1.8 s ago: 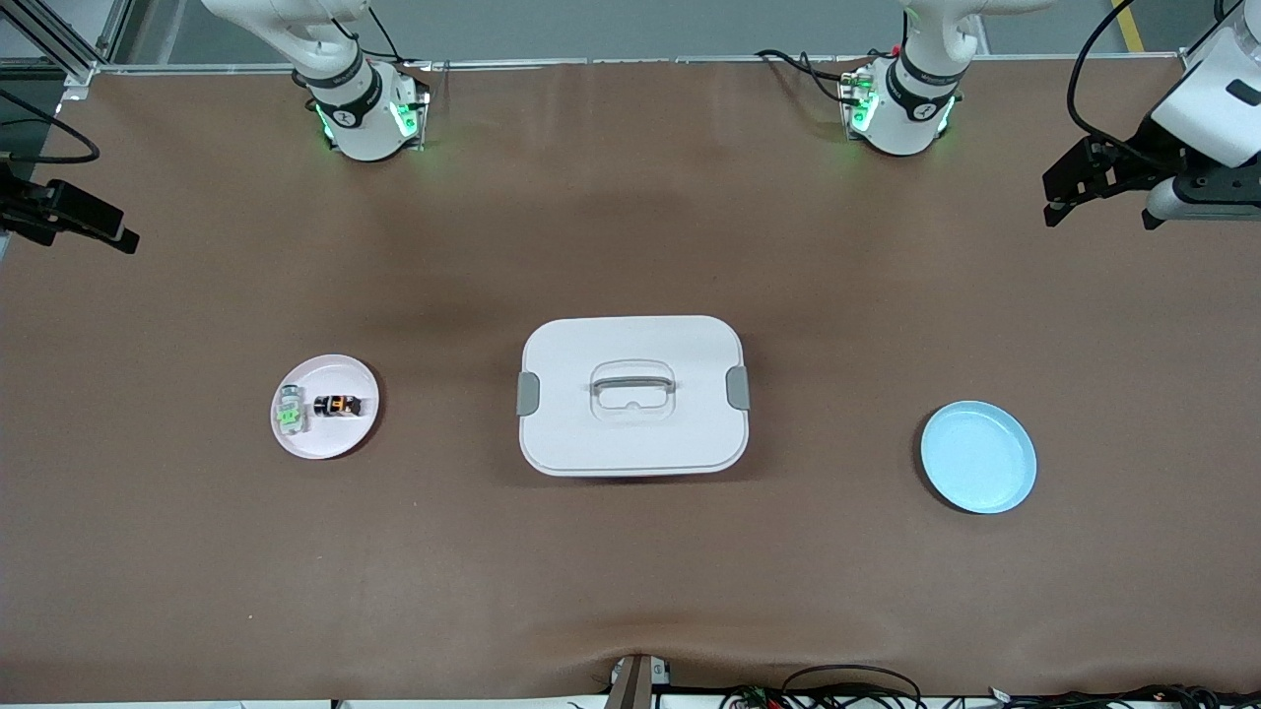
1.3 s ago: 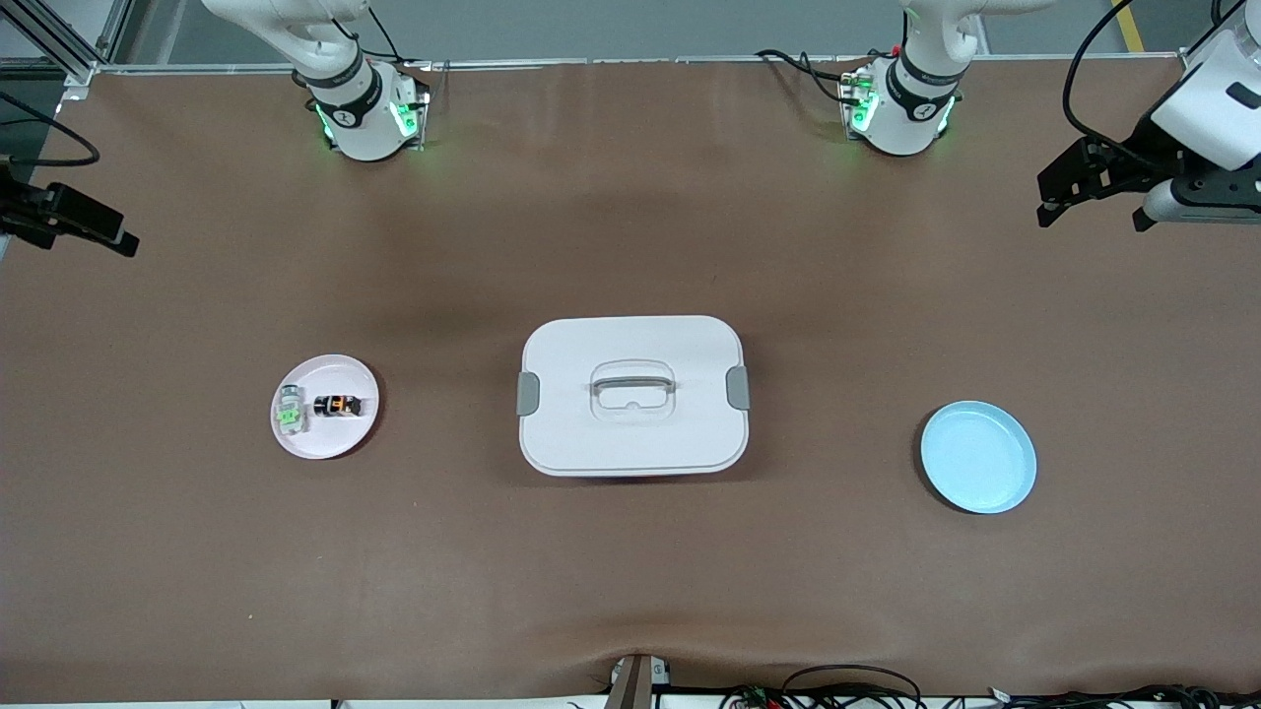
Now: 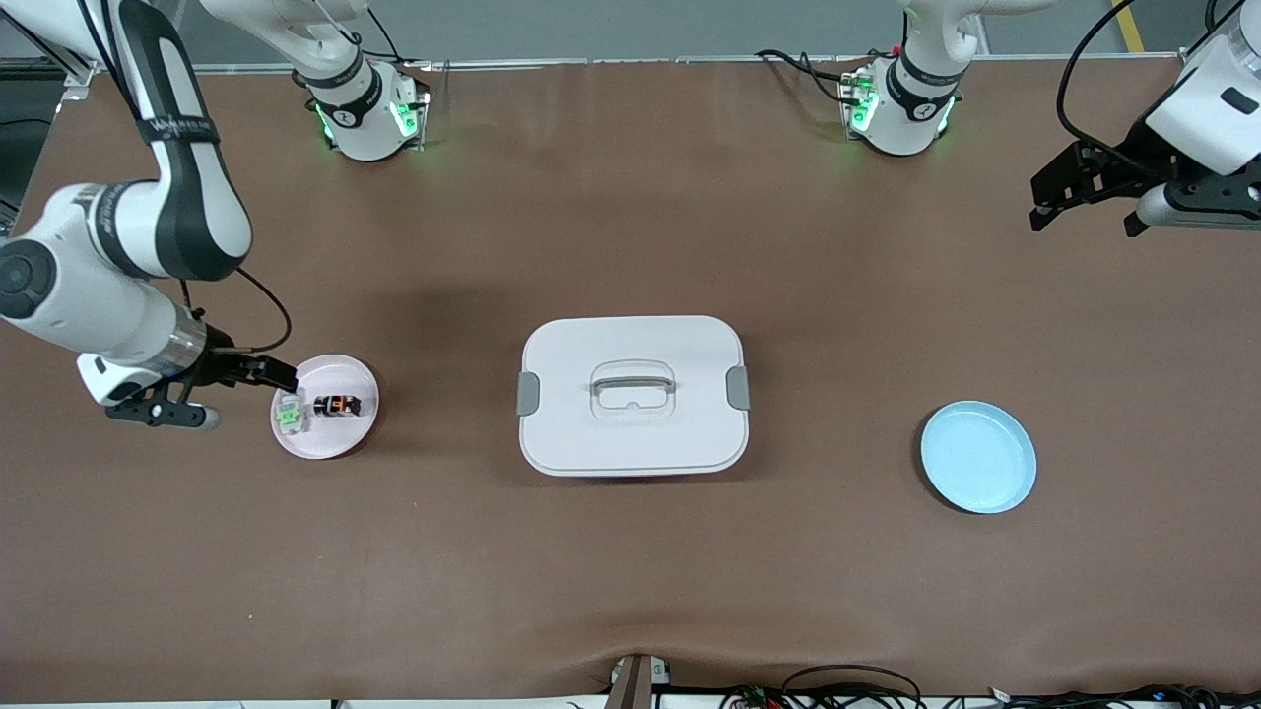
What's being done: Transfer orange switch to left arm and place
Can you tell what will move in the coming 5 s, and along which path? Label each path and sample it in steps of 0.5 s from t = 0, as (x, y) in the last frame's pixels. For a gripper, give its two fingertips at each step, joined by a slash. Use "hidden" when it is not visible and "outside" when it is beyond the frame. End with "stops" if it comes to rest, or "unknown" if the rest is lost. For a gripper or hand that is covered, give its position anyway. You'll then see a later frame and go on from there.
orange and black switch: (337, 406) (337, 406) (337, 406) (337, 406) (337, 406) (333, 403) (323, 389) (331, 355) (417, 327) (559, 315) (674, 309)
robot's left gripper: (1037, 224)/(1123, 230) (1037, 224)/(1122, 230) (1034, 225)/(1119, 232) (1032, 228)/(1116, 234) (1031, 229)/(1115, 234) (1029, 232)/(1113, 238) (1029, 233)/(1112, 238) (1029, 234)/(1112, 240) (1023, 233)/(1106, 239) (975, 233)/(1052, 245) (901, 253)/(963, 265)
robot's right gripper: (234, 381)/(291, 386) (278, 409)/(330, 414) (298, 417)/(348, 421) (305, 410)/(354, 414) (307, 407)/(356, 411) (316, 408)/(353, 410) (292, 388)/(330, 394) (307, 338)/(340, 359) (408, 305)/(437, 340) (552, 288)/(576, 332) (677, 285)/(690, 334)

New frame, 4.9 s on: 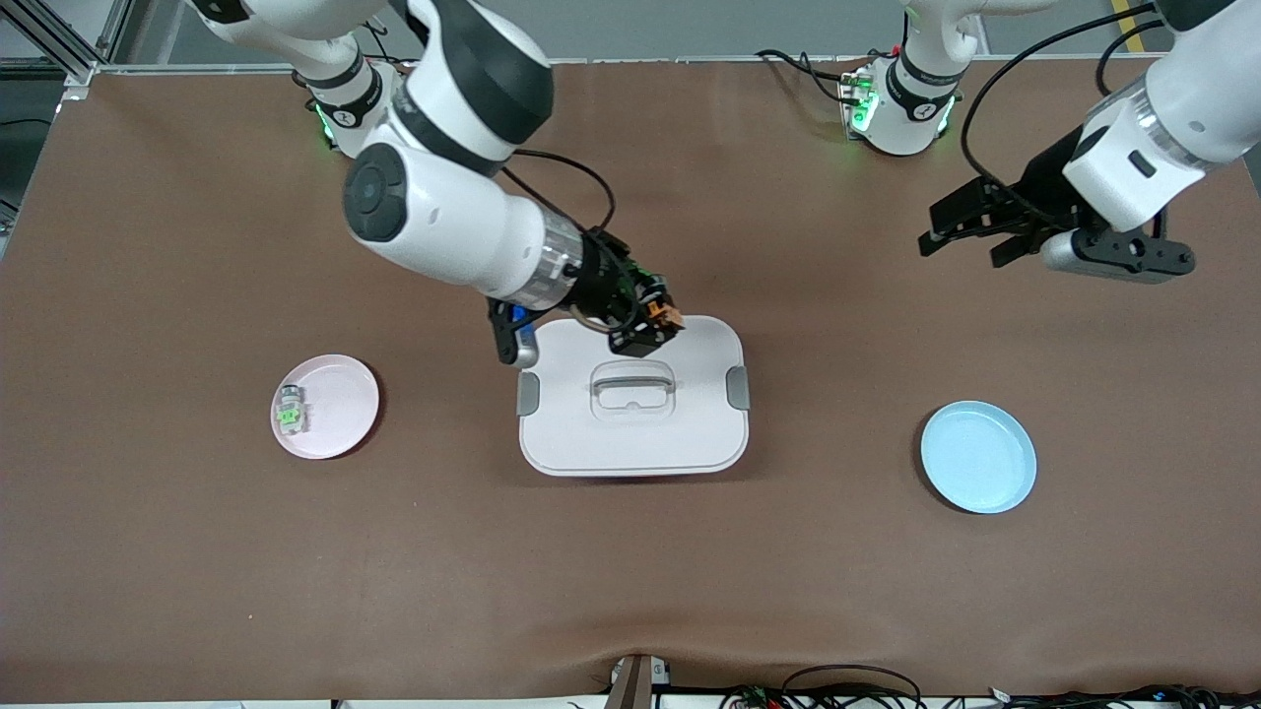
orange and black switch: (664, 315) (710, 290) (753, 268) (773, 265) (792, 263) (801, 262) (805, 262) (809, 262) (875, 305) (937, 348) (978, 380)
robot's left gripper: (921, 248)/(986, 259) (853, 269)/(902, 278) (807, 276)/(852, 288) (773, 256)/(820, 273) (791, 240)/(835, 260) (783, 238)/(824, 258) (776, 252)/(804, 265) (779, 257)/(798, 266) (845, 294)/(865, 305) (908, 339)/(932, 353) (964, 364)/(984, 385)
robot's right gripper: (655, 286)/(672, 334) (730, 263)/(738, 314) (756, 233)/(756, 287) (781, 241)/(779, 294) (793, 239)/(793, 291) (803, 236)/(803, 287) (805, 235)/(805, 286) (808, 236)/(807, 287) (807, 232)/(807, 299) (782, 243)/(803, 298) (724, 255)/(781, 282)

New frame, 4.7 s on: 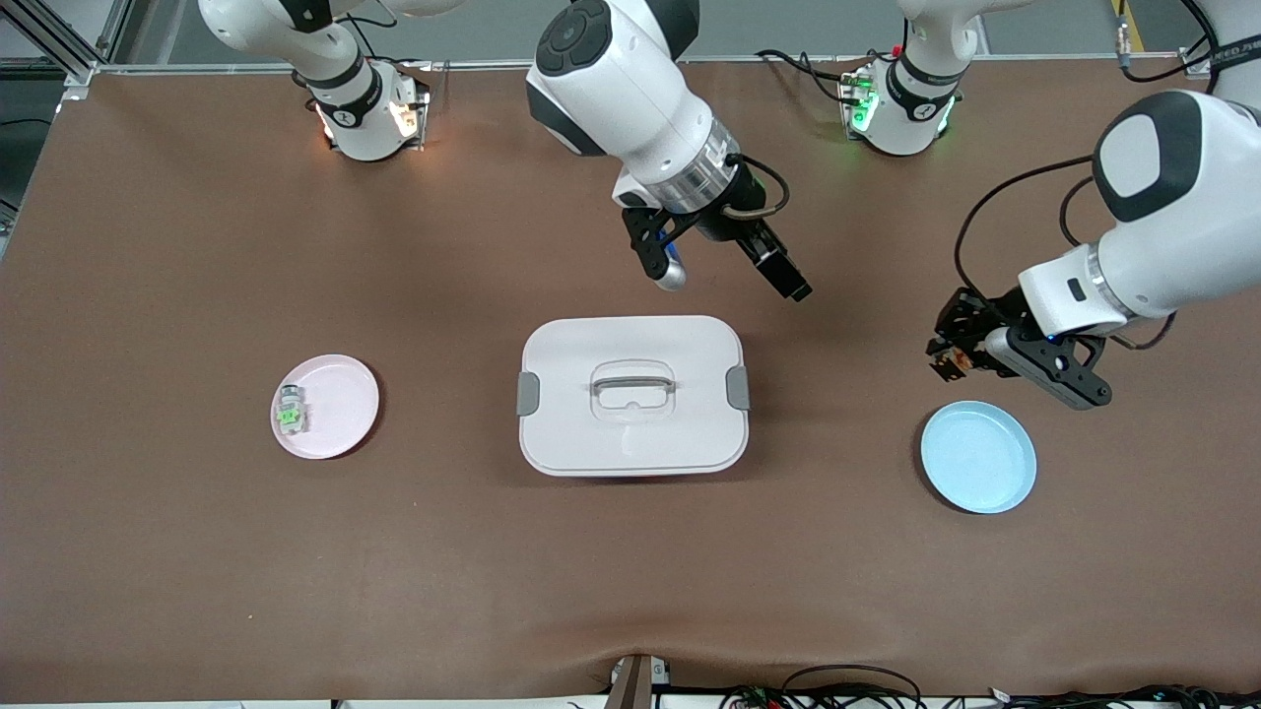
orange and black switch: (952, 358) (991, 391) (995, 434) (985, 451) (981, 454) stops
robot's left gripper: (931, 349)/(954, 366) (980, 376)/(997, 399) (988, 427)/(995, 451) (978, 449)/(982, 472) (967, 448)/(970, 470) (992, 439)/(1010, 491) (982, 456)/(1032, 502) (999, 476)/(1064, 511) (981, 482)/(1050, 503) (1000, 430)/(1071, 436) (1073, 376)/(1155, 369)
robot's right gripper: (771, 247)/(803, 294) (689, 260)/(754, 277) (577, 314)/(647, 319) (407, 334)/(480, 335) (259, 320)/(336, 320) (159, 315)/(236, 319) (129, 315)/(205, 322) (99, 310)/(176, 320) (59, 287)/(141, 298) (54, 280)/(136, 292) (38, 268)/(122, 280)

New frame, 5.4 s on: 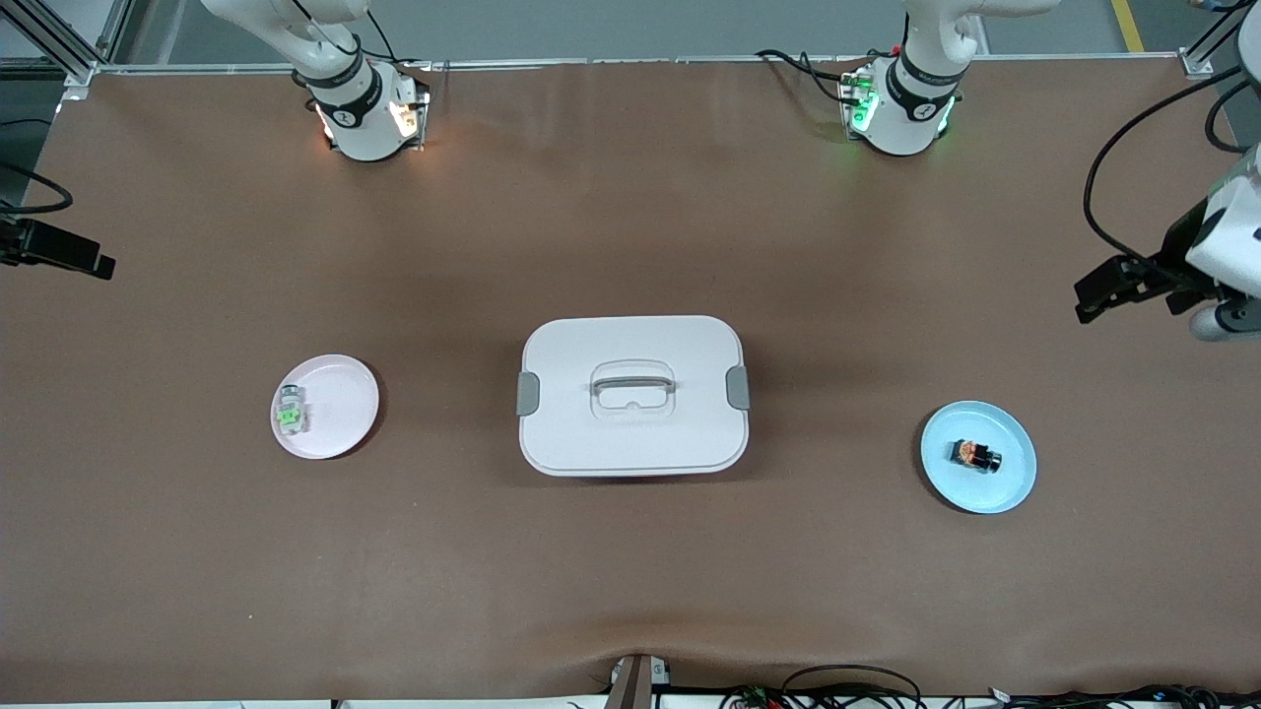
robot's left gripper: (1083, 316)/(1166, 308) (1065, 269)/(1149, 266) (1034, 249)/(1118, 249) (1029, 235)/(1114, 236) (1036, 234)/(1122, 235) (1043, 231)/(1130, 231) (1044, 231)/(1132, 231) (1045, 230)/(1132, 231) (1057, 232)/(1144, 231) stops
robot's right gripper: (24, 257)/(110, 269) (35, 253)/(118, 265) (64, 225)/(142, 235) (74, 222)/(151, 232) (73, 223)/(149, 233) (73, 218)/(149, 228) (49, 210)/(128, 220) stops

